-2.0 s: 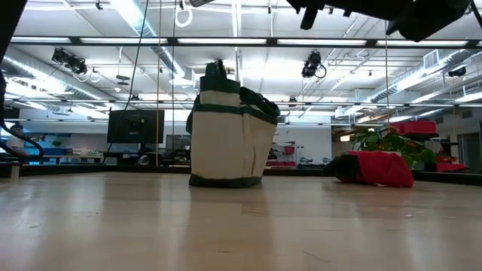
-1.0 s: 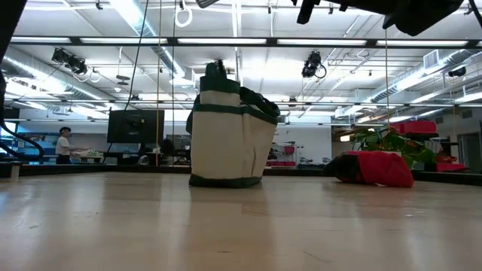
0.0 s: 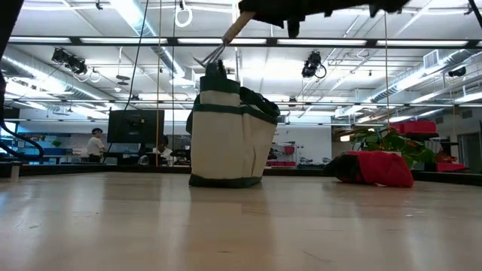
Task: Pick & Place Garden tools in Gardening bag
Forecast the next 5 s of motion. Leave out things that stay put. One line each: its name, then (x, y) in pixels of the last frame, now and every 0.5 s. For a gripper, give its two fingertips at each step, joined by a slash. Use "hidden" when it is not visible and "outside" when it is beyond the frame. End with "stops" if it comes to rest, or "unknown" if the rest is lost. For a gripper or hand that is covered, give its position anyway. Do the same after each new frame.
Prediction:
hand rake with wooden handle: (227, 38) (238, 53) (248, 69) (252, 77) (249, 97) hidden hidden hidden hidden hidden hidden
cream and green gardening bag: (230, 134) (230, 134) (230, 134) (232, 134) (234, 134) (236, 134) (238, 133) stops
robot's right gripper: (240, 5)/(241, 9) (244, 18)/(245, 21) (251, 34)/(252, 36) (255, 41)/(255, 44) (245, 70)/(246, 73) (243, 73)/(243, 76) (237, 88)/(240, 94) (233, 79)/(238, 85) (239, 72)/(244, 77) (281, 76)/(286, 79) (356, 104)/(359, 105)

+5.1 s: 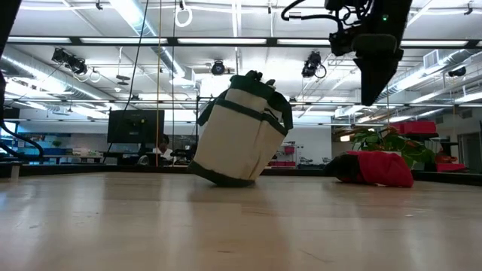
red and black gardening gloves: (369, 169) (369, 169) (369, 169) (369, 169) (369, 169) (371, 169) (372, 169) (372, 169) (347, 151) (316, 97) (291, 47)
robot's right gripper: (363, 106)/(367, 106) (370, 107)/(377, 109) (369, 140)/(379, 143) (365, 147)/(375, 150) (373, 149)/(384, 149) (374, 167)/(386, 167) (380, 178)/(391, 178) (385, 179)/(386, 179) (356, 150)/(357, 150) (329, 93)/(330, 94) (301, 38)/(302, 39)

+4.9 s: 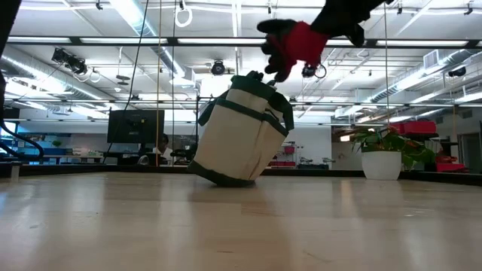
red and black gardening gloves: (292, 47) (285, 45) (277, 43) (274, 45) (268, 51) (261, 63) (257, 73) (257, 76) (252, 78) (233, 83) (217, 86)
cream and green gardening bag: (241, 132) (241, 132) (241, 132) (241, 132) (241, 132) (241, 132) (241, 132) (241, 132) (240, 133) (234, 134) (229, 135)
robot's left gripper: outside outside outside (220, 31)/(222, 39) (231, 61)/(232, 70) (241, 60)/(244, 69) (245, 62)/(248, 70) (240, 55)/(243, 65) (208, 39)/(213, 45) (187, 81)/(193, 89) (167, 102)/(174, 110)
robot's right gripper: (306, 39)/(306, 40) (290, 32)/(290, 34) (287, 35)/(287, 36) (283, 42)/(283, 43) (279, 50)/(279, 51) (263, 72)/(263, 73) (262, 81)/(262, 82) (263, 85)/(263, 86) (262, 83)/(262, 84) (242, 90)/(243, 91) (225, 103)/(226, 104)

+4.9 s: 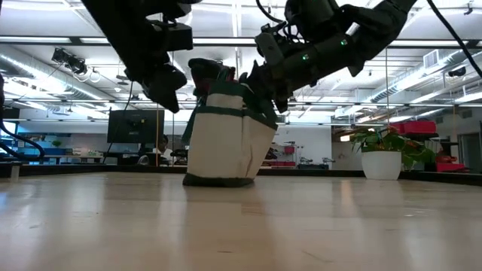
red and black gardening gloves: (217, 87) (221, 87) (224, 88) (222, 88) (224, 87) (228, 86) (236, 86) (242, 86) stops
robot's left gripper: (169, 102)/(176, 110) (171, 96)/(179, 104) (187, 82)/(197, 88) (187, 83)/(197, 90) (189, 86)/(198, 93) (197, 75)/(206, 81) (210, 63)/(220, 67) (221, 52)/(231, 55) (220, 50)/(230, 54) (185, 59)/(194, 62) (150, 43)/(156, 48)
robot's right gripper: (226, 104)/(227, 106) (234, 100)/(235, 101) (236, 99)/(237, 101) (232, 91)/(236, 97) (235, 85)/(239, 91) (236, 86)/(241, 93) (243, 70)/(250, 78) (252, 69)/(259, 76) (260, 60)/(266, 67) (297, 60)/(300, 69) (310, 52)/(310, 62)

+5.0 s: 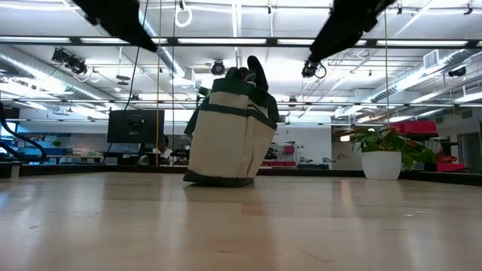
robot's left gripper: (150, 43)/(156, 48) (128, 88)/(131, 90) (151, 96)/(153, 96) (156, 105)/(156, 103) (149, 103)/(147, 101) (150, 104)/(148, 101) (144, 50)/(142, 46) outside stops
robot's right gripper: (310, 52)/(310, 62) (349, 48)/(347, 65) (366, 52)/(361, 70) (379, 65)/(373, 80) (387, 75)/(375, 93) (392, 75)/(376, 92) (397, 42)/(380, 67) (385, 35)/(374, 59) (376, 45)/(372, 67) stops

